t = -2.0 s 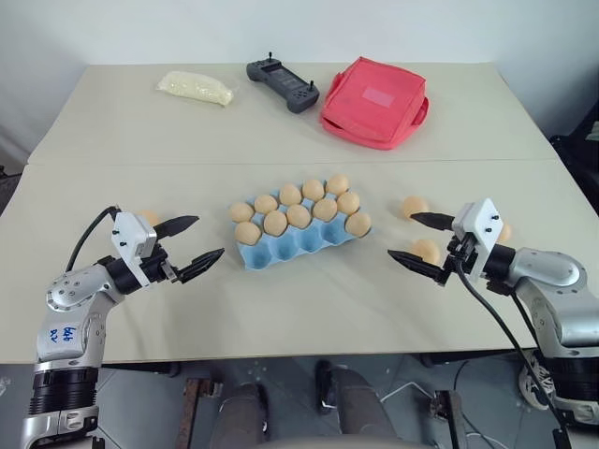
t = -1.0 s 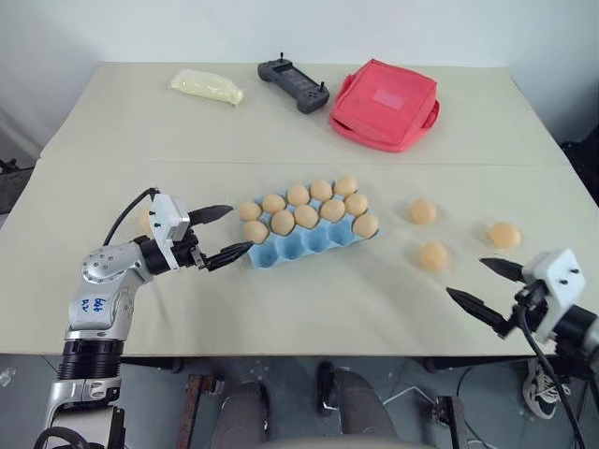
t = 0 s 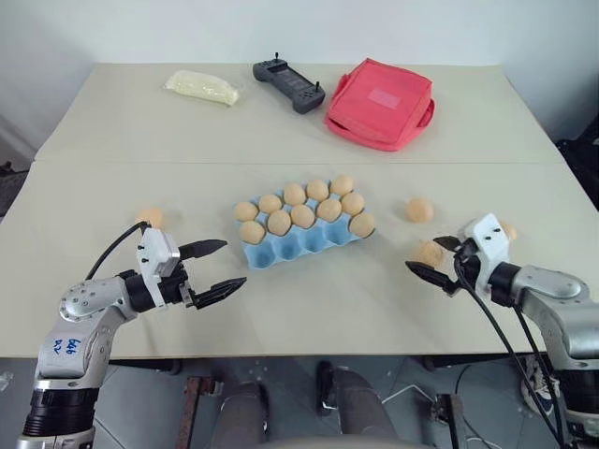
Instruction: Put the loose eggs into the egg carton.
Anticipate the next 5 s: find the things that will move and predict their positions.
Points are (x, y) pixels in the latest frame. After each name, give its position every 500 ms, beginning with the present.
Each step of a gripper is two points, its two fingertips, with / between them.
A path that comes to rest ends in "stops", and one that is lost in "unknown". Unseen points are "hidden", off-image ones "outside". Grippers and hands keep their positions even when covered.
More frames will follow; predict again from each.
brown egg: (431, 254) (391, 225) (343, 214) (336, 222) (336, 227) (334, 229) (330, 229) (328, 229) stops
brown egg: (419, 210) hidden (421, 210) (419, 210) (418, 209) (416, 209) (411, 208) (408, 207) (387, 183) (336, 210) (311, 230)
brown egg: (502, 233) hidden (503, 235) (500, 233) (499, 232) (496, 230) hidden (488, 224) hidden hidden (486, 224)
brown egg: (150, 221) (147, 221) (148, 222) (148, 222) (147, 222) (145, 223) (140, 226) (137, 226) (133, 227) stops
left gripper: (227, 242)/(247, 278) (219, 235)/(242, 270) (212, 235)/(236, 268) (215, 234)/(239, 267) (220, 229)/(244, 263) (224, 224)/(247, 258) (223, 224)/(246, 258) (213, 230)/(240, 263) (209, 233)/(236, 266) (205, 240)/(230, 274) (199, 251)/(223, 286)
right gripper: (433, 239)/(405, 262) (393, 212)/(370, 232) (345, 200)/(327, 220) (389, 220)/(366, 240) (454, 237)/(424, 259) (496, 243)/(461, 268) (441, 194)/(407, 211) (414, 195)/(382, 208) (377, 171)/(361, 184) (326, 189)/(310, 211) (301, 199)/(282, 230)

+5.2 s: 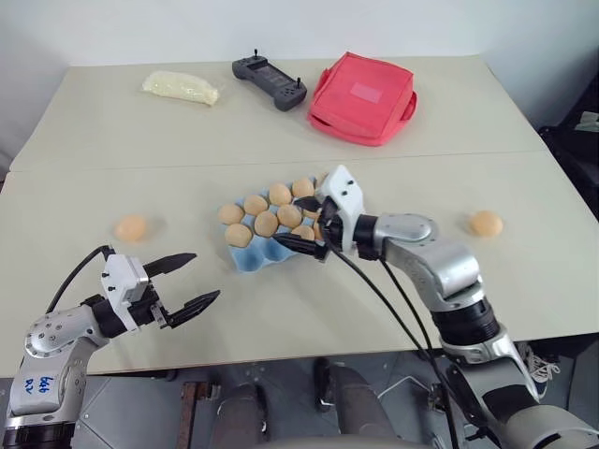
brown egg: (486, 224) (487, 224) (485, 223) (484, 222) (485, 220) (432, 208) (324, 205) (268, 231) (267, 248) stops
left gripper: (197, 254)/(221, 290) (196, 256)/(217, 293) (200, 252)/(221, 289) (204, 249)/(224, 286) (205, 252)/(227, 289) (203, 254)/(227, 290) (200, 252)/(225, 287) (196, 251)/(222, 286) (188, 248)/(217, 281) (151, 238)/(189, 260) (101, 224)/(150, 230)
right gripper: (293, 202)/(272, 236) (399, 221)/(373, 247) (454, 227)/(420, 244) (508, 233)/(467, 241) (505, 208)/(467, 211) (434, 200)/(409, 208) (313, 193)/(301, 210) (255, 213)/(241, 239) (273, 210)/(255, 248) (339, 206)/(328, 248) (370, 215)/(367, 258)

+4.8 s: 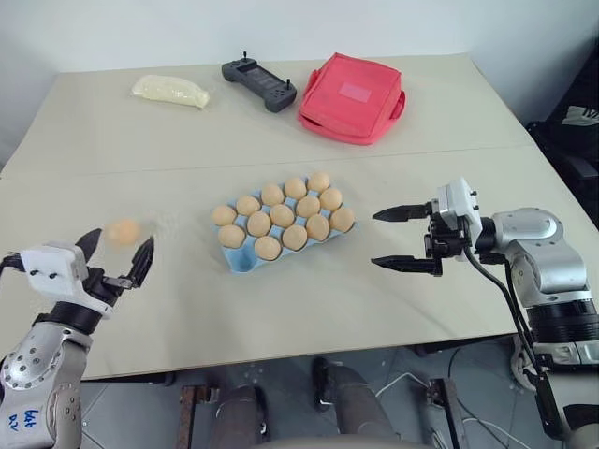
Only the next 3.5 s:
brown egg: (124, 232) (128, 230) (132, 229) (145, 221) (197, 204) (225, 229) (247, 256) (246, 256)
left gripper: (101, 228)/(153, 237) (100, 215)/(144, 216) (105, 210)/(145, 207) (130, 211)/(162, 212) (201, 189)/(222, 198) (233, 212)/(251, 228) (231, 217)/(255, 241) (204, 212)/(231, 239)
right gripper: (373, 217)/(371, 260) (364, 211)/(361, 254) (362, 207)/(357, 250) (368, 205)/(361, 248) (377, 204)/(370, 248) (379, 210)/(369, 254) (381, 211)/(371, 253) (386, 209)/(375, 249)

